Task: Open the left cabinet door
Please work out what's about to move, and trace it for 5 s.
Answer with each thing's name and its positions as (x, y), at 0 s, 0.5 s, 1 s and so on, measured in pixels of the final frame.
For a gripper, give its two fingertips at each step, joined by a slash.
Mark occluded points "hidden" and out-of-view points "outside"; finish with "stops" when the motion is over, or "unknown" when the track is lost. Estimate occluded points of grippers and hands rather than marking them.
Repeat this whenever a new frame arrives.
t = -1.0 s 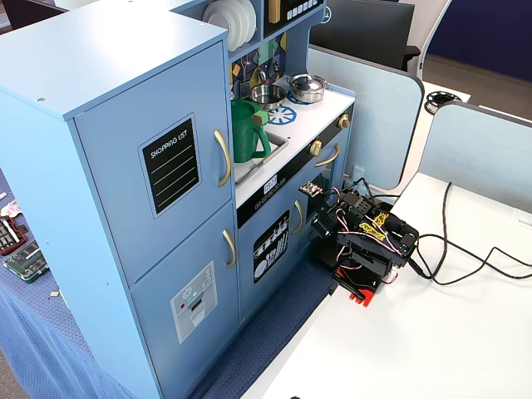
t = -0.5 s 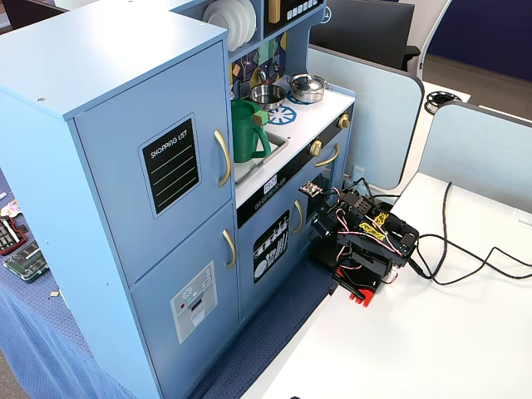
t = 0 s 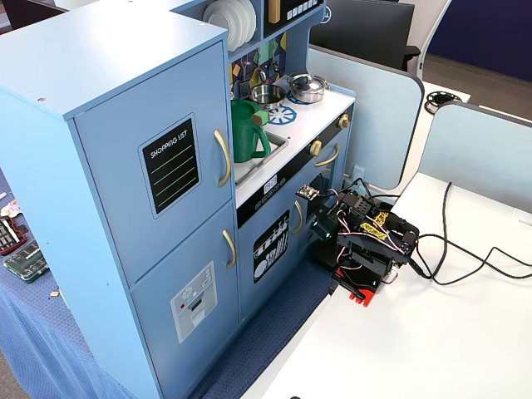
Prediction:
blue cabinet door with shopping list: (166, 161) (166, 161) (166, 161) (166, 161) (166, 161) (166, 161) (170, 163) (176, 167) stops
black robot gripper: (309, 239)/(308, 237) (281, 219)/(281, 216) (258, 192)/(260, 188) (247, 180)/(248, 171) (234, 172)/(235, 162) (225, 170)/(226, 158) (228, 178)/(227, 165) (236, 190)/(233, 176) (241, 182)/(239, 168) (245, 173)/(245, 160) (248, 173)/(248, 157)

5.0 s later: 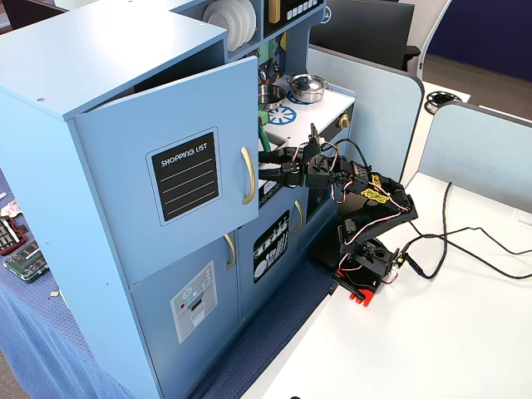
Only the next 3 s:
blue cabinet door with shopping list: (178, 168) (188, 176) (191, 180) stops
black robot gripper: (248, 173)/(248, 157) (259, 192)/(257, 176) (261, 194)/(259, 181) (266, 197)/(267, 189) (295, 223)/(295, 219) (312, 239)/(310, 236) (313, 240)/(311, 237)

